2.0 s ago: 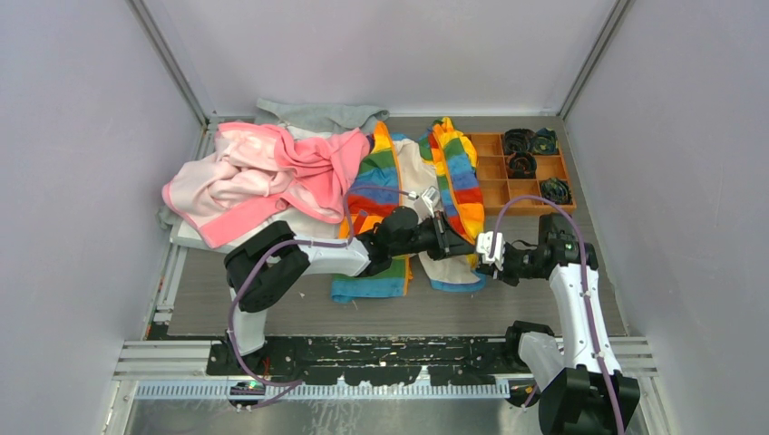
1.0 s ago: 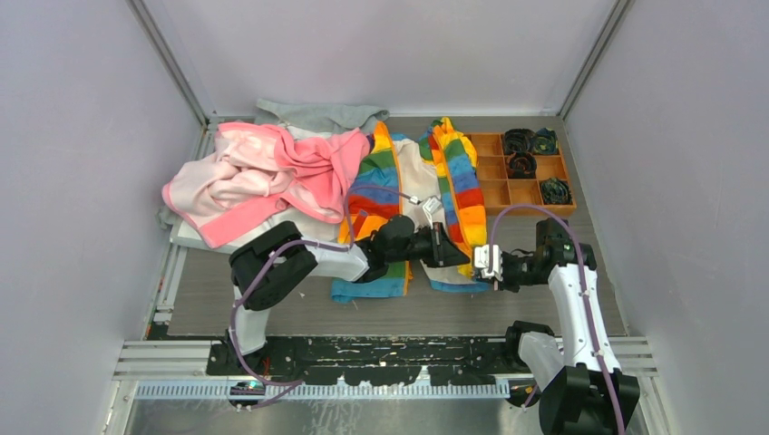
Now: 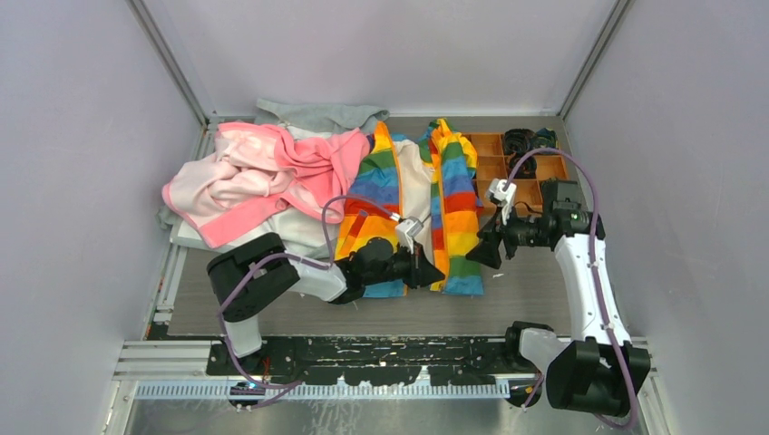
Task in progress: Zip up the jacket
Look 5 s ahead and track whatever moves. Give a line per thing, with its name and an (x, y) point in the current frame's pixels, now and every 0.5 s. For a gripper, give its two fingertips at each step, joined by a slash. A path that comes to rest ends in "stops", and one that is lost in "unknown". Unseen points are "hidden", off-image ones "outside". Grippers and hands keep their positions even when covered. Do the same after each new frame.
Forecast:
robot's left gripper: (444, 275)/(445, 276) (444, 274)/(445, 274) (442, 275)/(443, 275) (442, 274)/(443, 275) (439, 273)/(440, 274) (431, 269)/(435, 271) (424, 268)/(430, 271) (435, 272)/(443, 279) (438, 274)/(446, 280) (440, 270)/(447, 275) (446, 268)/(448, 270)
robot's right gripper: (466, 255)/(475, 235) (458, 268)/(468, 248) (452, 273)/(460, 256) (449, 278)/(454, 263) (449, 273)/(449, 273) stops

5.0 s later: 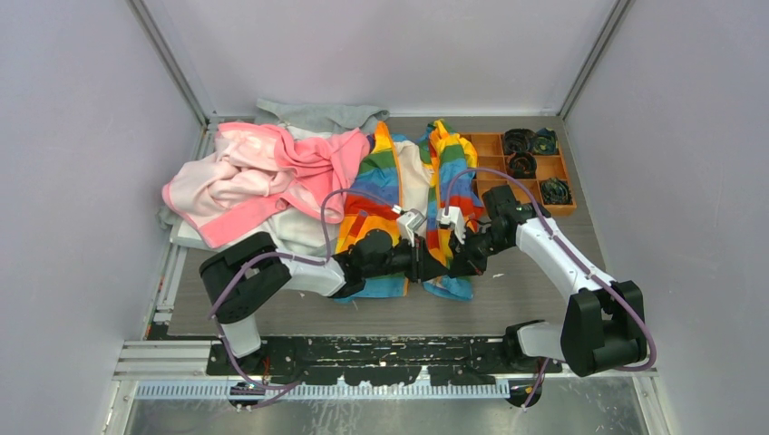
robot's left gripper: (446, 268)/(448, 269) (442, 265)/(443, 265) (443, 248)/(444, 248) (445, 245)/(445, 245) (446, 245)/(446, 246) (443, 248)/(445, 249) (446, 251)/(447, 251) (445, 250)/(446, 250) (448, 241)/(449, 242) stops
robot's right gripper: (449, 274)/(449, 274) (449, 272)/(451, 266) (444, 273)/(451, 255) (445, 260)/(451, 247) (446, 254)/(446, 253) (448, 257)/(448, 257) (449, 258)/(449, 258) (450, 261)/(457, 247) (447, 257)/(454, 245) (447, 252)/(450, 244) (448, 249)/(448, 249)

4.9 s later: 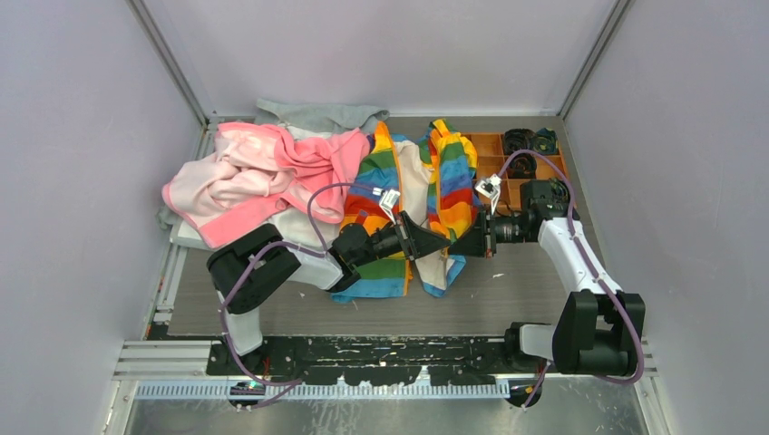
robot's left gripper: (449, 240)/(449, 240) (448, 241)/(449, 241) (438, 243)/(441, 246) (408, 245)/(413, 249) (397, 259)/(402, 263) (397, 266)/(402, 269) (396, 267)/(401, 270) (395, 264)/(400, 268) (394, 263)/(399, 267) (394, 264)/(399, 267) (400, 273)/(405, 276)
robot's right gripper: (448, 249)/(448, 249) (450, 252)/(450, 252) (454, 254)/(454, 254) (499, 237)/(499, 237) (473, 271)/(474, 271) (470, 278)/(470, 278) (469, 283)/(472, 279) (468, 284)/(473, 277) (467, 285)/(472, 277) (470, 282)/(470, 281) (485, 264)/(485, 264)

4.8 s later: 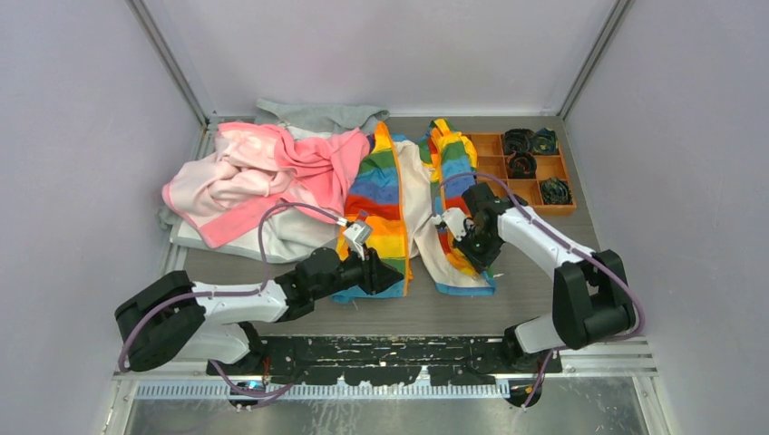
robot's left gripper: (398, 271)/(402, 274) (403, 270)/(408, 274) (404, 270)/(409, 273) (404, 269)/(409, 273) (404, 268)/(409, 271) (389, 263)/(402, 271) (379, 286)/(394, 296) (378, 287)/(393, 305) (374, 283)/(380, 304) (381, 285)/(383, 292) (389, 290)/(390, 291)
robot's right gripper: (479, 271)/(479, 271) (500, 259)/(500, 259) (492, 269)/(494, 267) (486, 274)/(494, 265) (482, 273)/(492, 260) (470, 258)/(484, 242) (437, 246)/(452, 231) (440, 236)/(455, 228) (439, 236)/(454, 228) (439, 237)/(453, 228) (435, 237)/(448, 231)

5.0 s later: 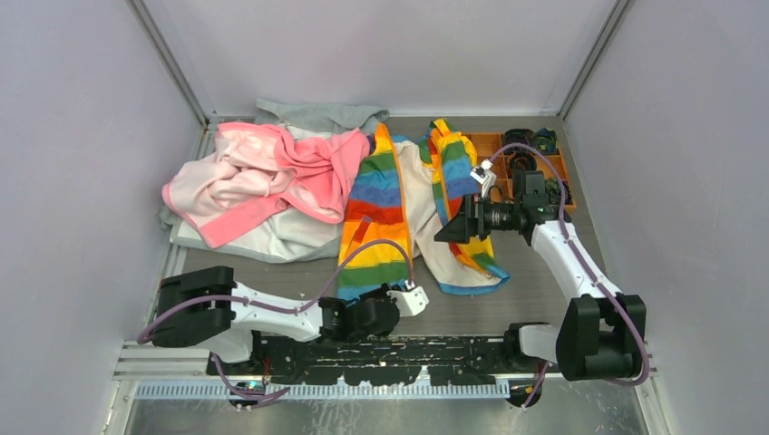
robot's left gripper: (389, 290)/(390, 291) (392, 286)/(392, 287) (391, 281)/(392, 281) (395, 279)/(396, 279) (399, 286)/(401, 287) (396, 284)/(408, 293) (391, 278)/(402, 286) stops
robot's right gripper: (435, 237)/(447, 232) (418, 243)/(430, 248) (406, 244)/(418, 254) (402, 246)/(414, 259) (400, 249)/(407, 258) (400, 259)/(406, 264) (403, 268)/(410, 271) (405, 271)/(406, 271) (406, 271)/(413, 273) (406, 272)/(407, 272) (404, 274)/(404, 274)

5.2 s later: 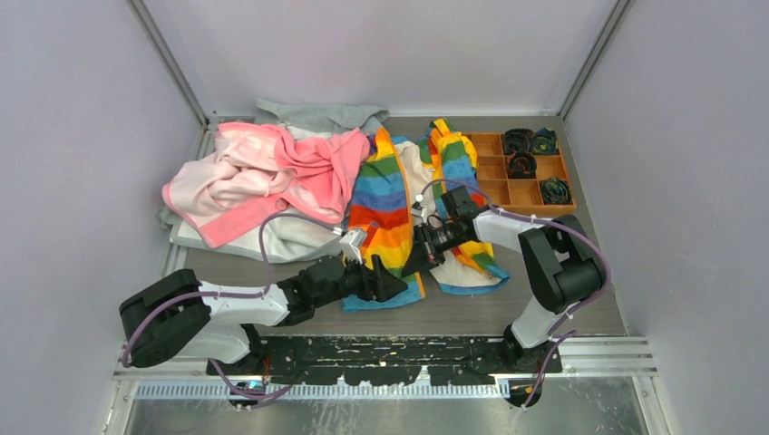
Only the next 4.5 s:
robot's left gripper: (389, 280)/(406, 284) (396, 284)/(412, 287) (393, 282)/(410, 286) (399, 279)/(414, 282) (408, 276)/(415, 278) (410, 278)/(412, 279) stops
robot's right gripper: (402, 275)/(403, 275) (399, 271)/(399, 271) (398, 268)/(398, 268) (397, 267)/(397, 267) (398, 268)/(398, 268) (400, 268)/(400, 269) (401, 269)/(401, 269) (401, 269)/(401, 269) (403, 266)/(404, 267) (424, 267)/(430, 260)

